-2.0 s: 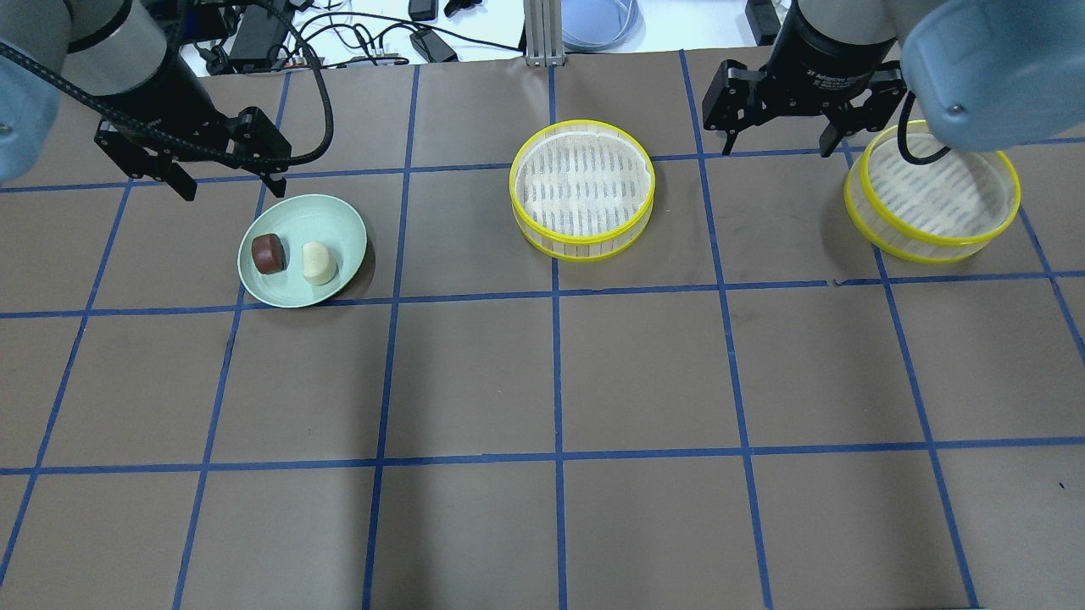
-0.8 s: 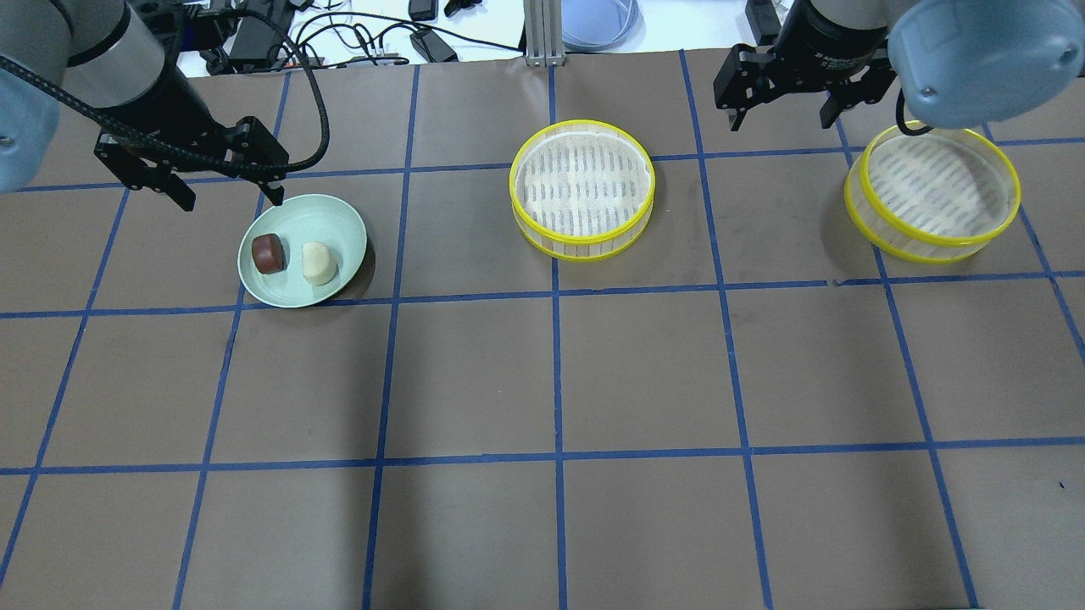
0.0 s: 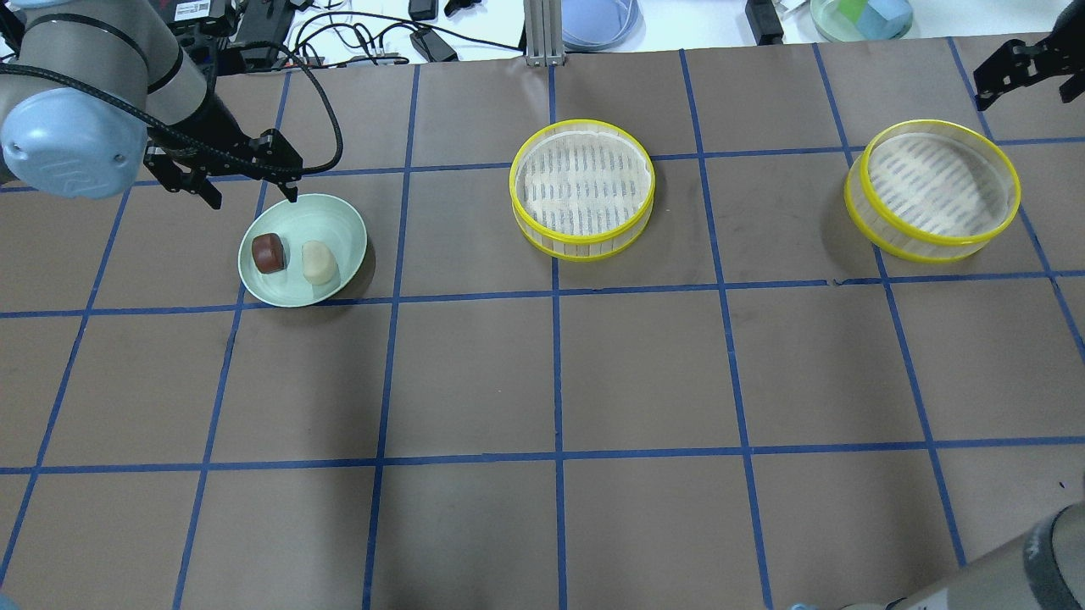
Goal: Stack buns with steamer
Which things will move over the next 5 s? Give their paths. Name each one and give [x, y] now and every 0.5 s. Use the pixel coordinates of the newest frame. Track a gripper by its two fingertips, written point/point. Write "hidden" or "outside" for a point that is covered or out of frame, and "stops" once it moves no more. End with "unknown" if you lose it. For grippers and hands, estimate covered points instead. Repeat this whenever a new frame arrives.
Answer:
white bun: [317, 261] [317, 261] [317, 261] [314, 261] [317, 208] [383, 160] [484, 153] [541, 163] [553, 173] stops
yellow-rimmed steamer tray with cloth liner: [932, 191] [932, 191] [932, 191] [932, 191] [936, 200] [947, 206] [959, 190] [953, 163] [892, 138] [791, 137] [658, 144]
robot's left gripper: [222, 206]/[292, 199] [251, 235]/[313, 225] [288, 263]/[341, 252] [305, 266]/[334, 261] [305, 206]/[315, 203] [377, 133]/[383, 129] [491, 127]/[496, 122] [546, 166]/[550, 161] [533, 183]/[562, 156] [505, 168]/[549, 128] [369, 151]/[426, 120]
robot's right gripper: [982, 105]/[1059, 98] [1016, 141]/[1083, 131] [990, 180]/[1044, 171] [985, 195]/[1032, 187] [994, 199]/[1019, 196] [1005, 197]/[1011, 196] [1031, 182]/[1038, 181] [1039, 153]/[1046, 153] [972, 124]/[979, 123] [872, 131]/[879, 130] [739, 139]/[746, 139]

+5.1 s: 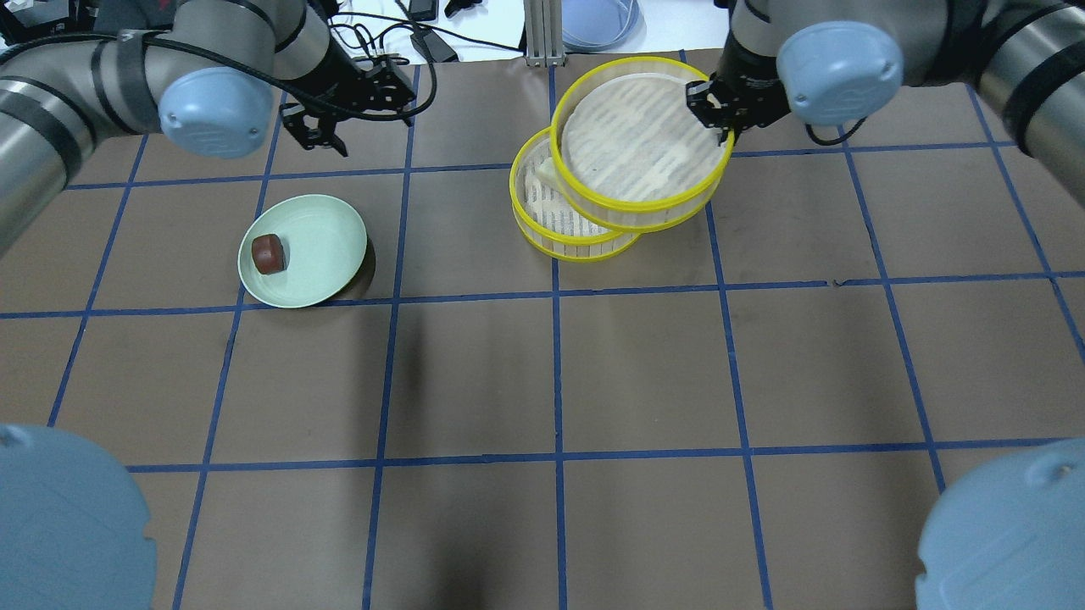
brown bun: [268, 252] [268, 252] [268, 252] [268, 252] [268, 252] [268, 252] [272, 252] [264, 225] [255, 209] [246, 197] [237, 184]
yellow-rimmed steamer tray with cloth liner: [641, 144] [582, 146] [581, 144] [582, 145] [583, 148] [584, 151] [585, 152] [588, 150] [589, 151] stops
robot's left gripper: [348, 153]/[406, 126] [238, 204]/[301, 196] [246, 252]/[304, 248] [235, 264]/[293, 260] [237, 257]/[292, 252] [249, 259]/[297, 252] [266, 261]/[285, 258] [260, 230]/[270, 229] [263, 203]/[269, 201] [237, 175]/[245, 172] [233, 179]/[241, 177]
robot's right gripper: [723, 141]/[730, 141] [653, 149]/[660, 149] [660, 149]/[666, 149] [655, 155]/[661, 156] [650, 158]/[656, 159] [656, 165]/[662, 166] [656, 165]/[662, 167] [658, 159]/[664, 161] [665, 169]/[671, 171] stops

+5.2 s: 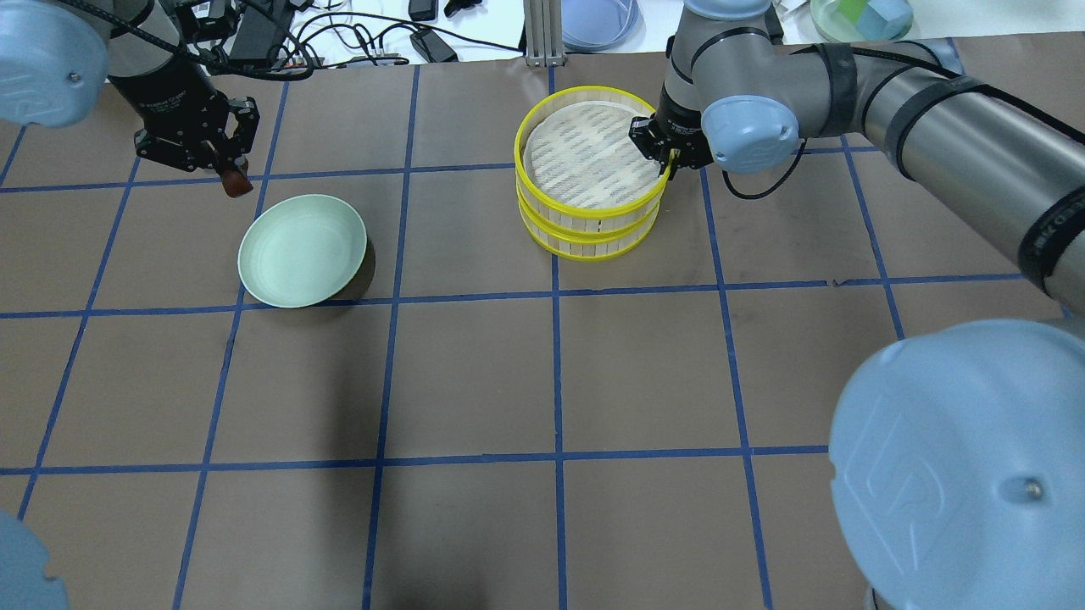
brown bun: [234, 180] [232, 184] [227, 186] [246, 175] [319, 142] [437, 103] [525, 106] [562, 134] [570, 157] stops
robot's left gripper: [234, 183]/[242, 180] [234, 188]/[242, 185] [224, 190]/[232, 188] [226, 188]/[234, 185] [317, 141]/[324, 137] [440, 104]/[445, 98] [523, 108]/[526, 102] [563, 135]/[567, 127] [553, 152]/[580, 108] [494, 124]/[537, 70] [351, 128]/[416, 102]
robot's right gripper: [663, 174]/[669, 175] [660, 172]/[671, 175] [650, 159]/[682, 167] [667, 121]/[713, 131] [736, 129]/[818, 132] [744, 137]/[845, 134] [718, 141]/[811, 131] stops

